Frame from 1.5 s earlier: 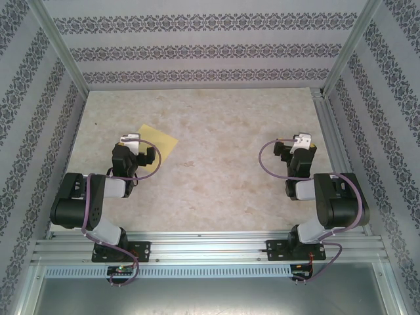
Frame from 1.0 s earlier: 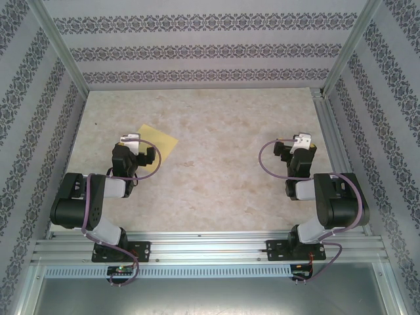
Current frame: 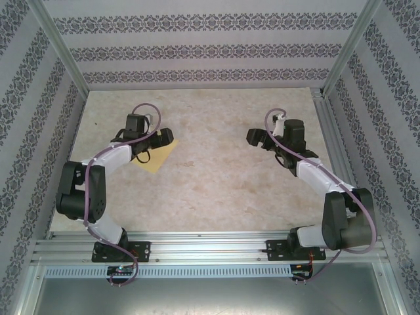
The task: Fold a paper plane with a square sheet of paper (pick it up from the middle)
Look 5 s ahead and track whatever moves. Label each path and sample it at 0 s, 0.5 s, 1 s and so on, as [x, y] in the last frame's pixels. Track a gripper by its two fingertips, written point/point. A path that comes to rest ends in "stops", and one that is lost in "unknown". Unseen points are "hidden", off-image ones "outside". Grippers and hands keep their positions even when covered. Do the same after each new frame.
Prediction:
yellow square sheet of paper: [150, 148] [153, 150] [156, 152] [170, 156] [175, 157] [175, 157] [192, 163] [213, 166] [222, 167] stops
robot's left gripper: [150, 142]/[169, 136] [155, 154]/[174, 147] [164, 162]/[184, 155] [187, 164]/[206, 157] [192, 152]/[213, 146] [179, 163]/[200, 158] [195, 170]/[216, 166] [226, 174]/[247, 168] [202, 152]/[222, 146] [202, 168]/[220, 163] [203, 182]/[222, 176]
robot's right gripper: [249, 132]/[266, 136] [238, 136]/[255, 139] [241, 140]/[259, 144] [245, 146]/[264, 149] [255, 148]/[274, 153] [250, 149]/[268, 155] [253, 148]/[271, 154] [263, 154]/[282, 162] [239, 156]/[251, 163] [231, 150]/[242, 158] [226, 144]/[238, 150]

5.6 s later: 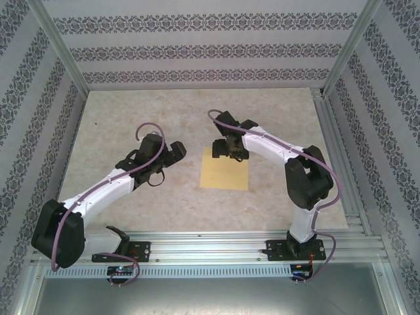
yellow square sheet of paper: [224, 169] [224, 169] [224, 169] [224, 168] [223, 168] [213, 162] [215, 163] [220, 165] [225, 168] stops
robot's left gripper: [164, 161]/[182, 150] [155, 164]/[174, 154] [156, 165]/[175, 155] [157, 165]/[176, 156] [158, 166]/[177, 156] [159, 164]/[178, 155] [161, 162]/[180, 152] [173, 159]/[191, 150] [193, 159]/[203, 154] [204, 162]/[210, 159] [205, 161]/[210, 158]
robot's right gripper: [219, 154]/[238, 155] [216, 169]/[236, 170] [213, 170]/[232, 171] [214, 170]/[232, 171] [216, 168]/[228, 169] [209, 162]/[220, 164] [211, 158]/[220, 162] [222, 164]/[233, 171] [230, 169]/[242, 173] stops

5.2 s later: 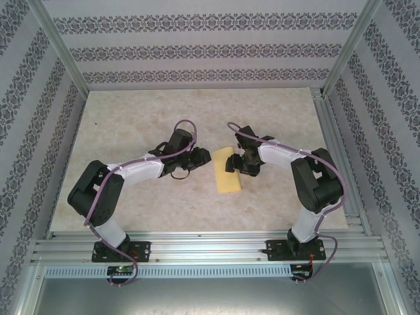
robot's left gripper: [205, 162]/[210, 159] [206, 161]/[211, 159] [207, 160]/[211, 158] [207, 160]/[212, 158] [208, 161]/[212, 159] [212, 163]/[216, 161] [218, 166]/[220, 165] [217, 167]/[220, 165] [213, 157]/[217, 154] stops

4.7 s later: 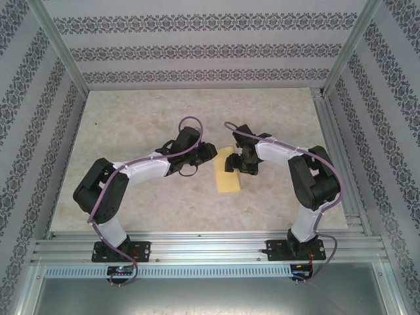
robot's left gripper: [211, 155]/[215, 153] [211, 156]/[216, 153] [212, 160]/[216, 157] [212, 161]/[216, 158] [212, 161]/[216, 159] [210, 160]/[215, 158] [201, 160]/[205, 157] [209, 162]/[212, 160] [218, 165]/[220, 164] [218, 170]/[220, 168] [218, 170]/[219, 168]

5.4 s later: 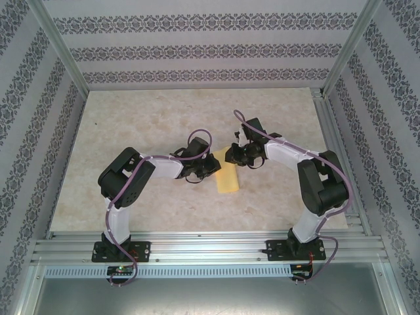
robot's right gripper: [226, 161]/[228, 162] [229, 168]/[232, 169] [231, 170]/[234, 171] [231, 174]/[234, 176] [233, 176]/[236, 177] [233, 184]/[236, 186] [232, 186]/[235, 188] [233, 187]/[236, 189] [234, 189]/[237, 191] [233, 169]/[237, 171] [234, 169]/[237, 170]

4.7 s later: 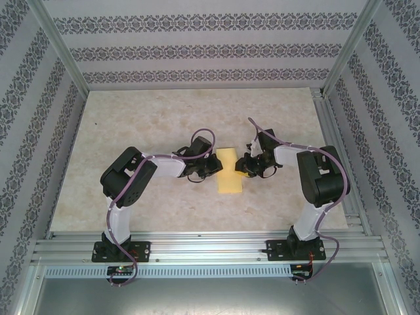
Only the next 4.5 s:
robot's right gripper: [234, 171]/[237, 173] [233, 158]/[236, 160] [233, 161]/[236, 163] [234, 166]/[237, 168] [233, 156]/[236, 157] [233, 160]/[237, 162] [231, 150]/[234, 152] [231, 153]/[235, 155] [231, 147]/[234, 149] [233, 150]/[236, 152]

